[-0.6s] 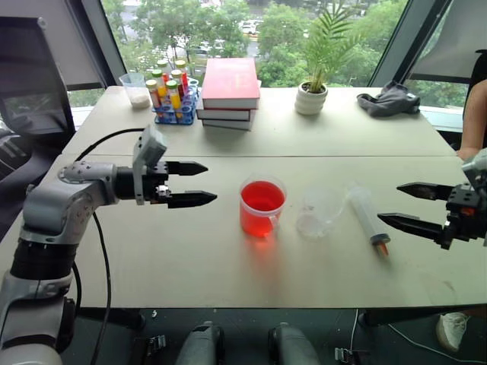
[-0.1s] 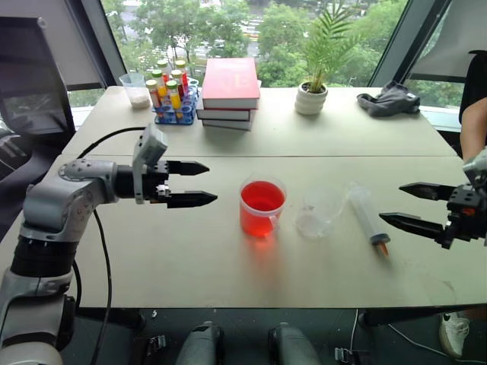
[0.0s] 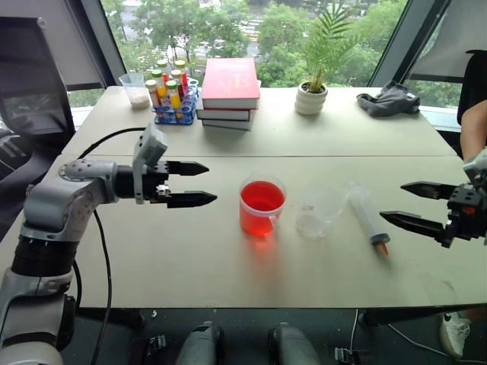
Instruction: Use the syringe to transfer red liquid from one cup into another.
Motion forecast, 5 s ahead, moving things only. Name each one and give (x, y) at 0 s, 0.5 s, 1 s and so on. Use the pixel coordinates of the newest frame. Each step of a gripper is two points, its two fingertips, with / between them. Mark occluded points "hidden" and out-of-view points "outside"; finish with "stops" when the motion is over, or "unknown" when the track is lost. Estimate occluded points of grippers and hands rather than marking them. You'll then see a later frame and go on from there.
clear plastic syringe with orange tip: (368, 217) (369, 217) (370, 217) (375, 216) (362, 179) (332, 116) (293, 110) (265, 160) (262, 167) (262, 167) (264, 163)
left gripper: (209, 169)/(218, 197) (221, 170)/(229, 198) (233, 170)/(240, 198) (234, 173)/(244, 200) (233, 166)/(243, 193) (230, 155)/(239, 181) (231, 144)/(237, 171) (247, 134)/(250, 165) (265, 125)/(269, 152) (269, 132)/(270, 137) (272, 124)/(273, 129)
right gripper: (379, 213)/(400, 186) (373, 210)/(386, 194) (366, 207)/(373, 201) (361, 210)/(366, 205) (342, 171)/(351, 166) (314, 106)/(331, 102) (274, 107)/(295, 100) (248, 158)/(268, 149) (245, 168)/(264, 157) (245, 169)/(264, 158) (247, 165)/(267, 155)

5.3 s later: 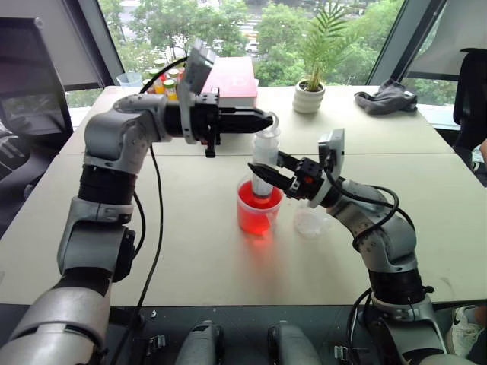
clear plastic syringe with orange tip: (265, 161) (261, 159) (258, 156) (299, 108) (331, 144) (338, 156) (339, 157) (336, 162) (331, 167) (335, 174) (353, 186)
left gripper: (272, 118)/(273, 122) (267, 106)/(271, 124) (261, 94)/(268, 125) (250, 102)/(256, 132) (282, 100)/(286, 131) (318, 104)/(321, 124) (352, 110)/(355, 115) (348, 118)/(350, 122) (342, 128)/(344, 132) (335, 134)/(337, 140) (302, 139)/(307, 154)
right gripper: (247, 163)/(267, 154) (244, 164)/(264, 153) (240, 164)/(260, 152) (276, 116)/(298, 107) (311, 146)/(333, 138) (318, 157)/(341, 149) (319, 158)/(342, 150) (316, 161)/(339, 153) (313, 162)/(336, 153) (317, 169)/(338, 159) (335, 179)/(349, 172)

